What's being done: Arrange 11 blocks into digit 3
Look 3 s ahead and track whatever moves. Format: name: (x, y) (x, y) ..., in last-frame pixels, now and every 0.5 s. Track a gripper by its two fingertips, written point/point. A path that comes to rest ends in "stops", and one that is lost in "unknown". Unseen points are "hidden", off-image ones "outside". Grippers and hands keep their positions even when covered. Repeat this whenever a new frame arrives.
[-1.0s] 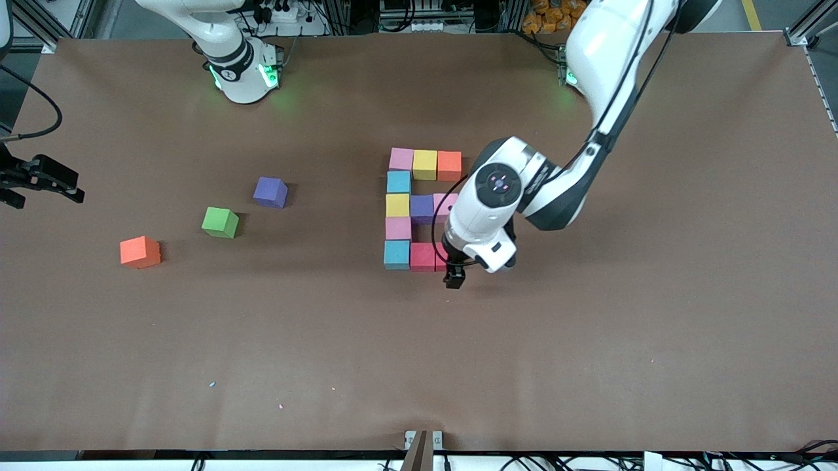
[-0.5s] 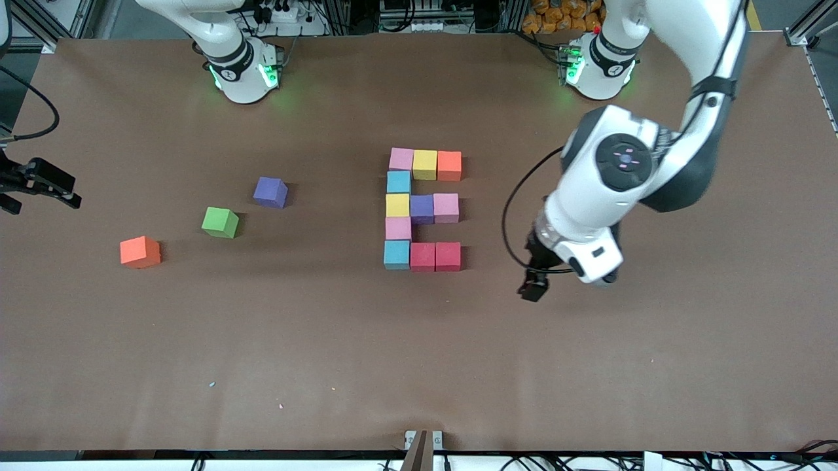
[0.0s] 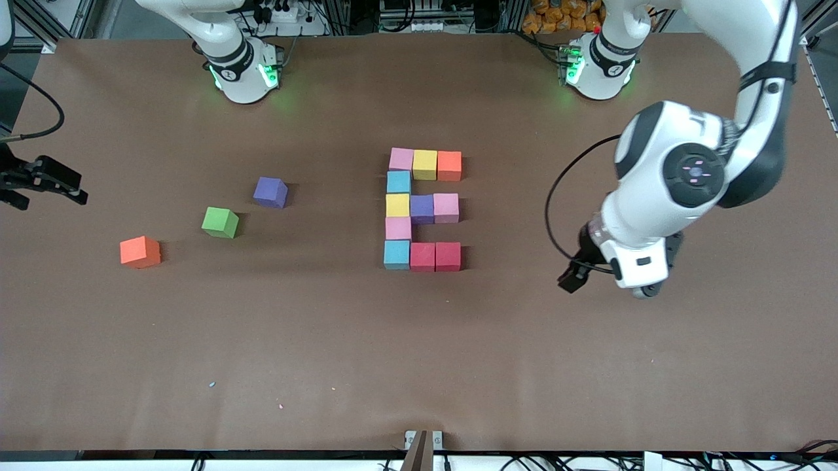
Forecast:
robot's left gripper: (563, 282)/(582, 245) (634, 242)/(672, 216) (680, 182)/(730, 165) (696, 145)/(751, 134) (716, 146)/(774, 139) (716, 148)/(773, 144) (711, 153)/(767, 152)
robot's right gripper: (30, 205)/(84, 200) (38, 199)/(91, 194) (42, 197)/(94, 196) stops

